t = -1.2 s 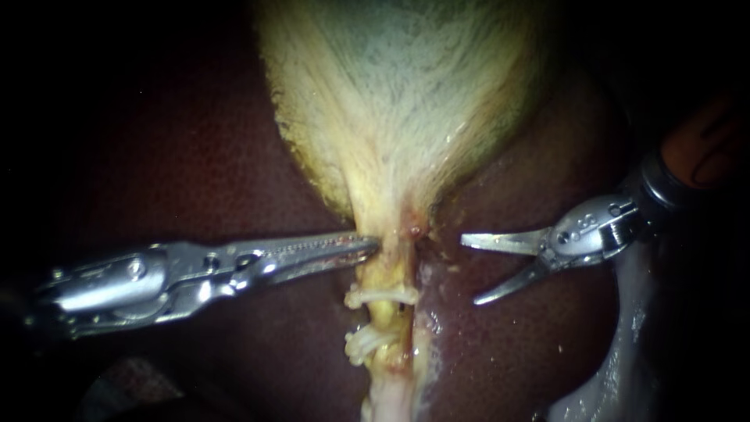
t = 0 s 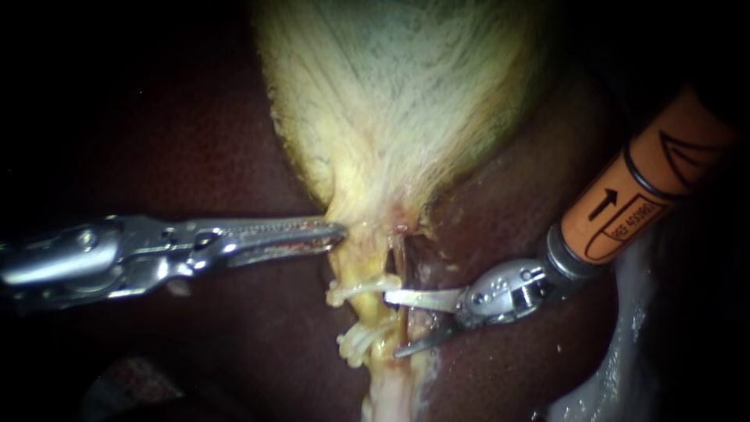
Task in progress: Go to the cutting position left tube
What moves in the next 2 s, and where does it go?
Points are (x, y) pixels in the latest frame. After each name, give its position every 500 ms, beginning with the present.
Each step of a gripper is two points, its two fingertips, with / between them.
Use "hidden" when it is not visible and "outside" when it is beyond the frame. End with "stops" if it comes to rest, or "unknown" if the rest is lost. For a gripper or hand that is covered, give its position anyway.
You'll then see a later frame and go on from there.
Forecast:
yellowish tube with white clips: (371, 314) (369, 321) (360, 319) stops
right gripper: (386, 297)/(394, 355) (371, 305)/(370, 363) (330, 316)/(336, 374) (313, 315)/(320, 371) (304, 311)/(308, 364)

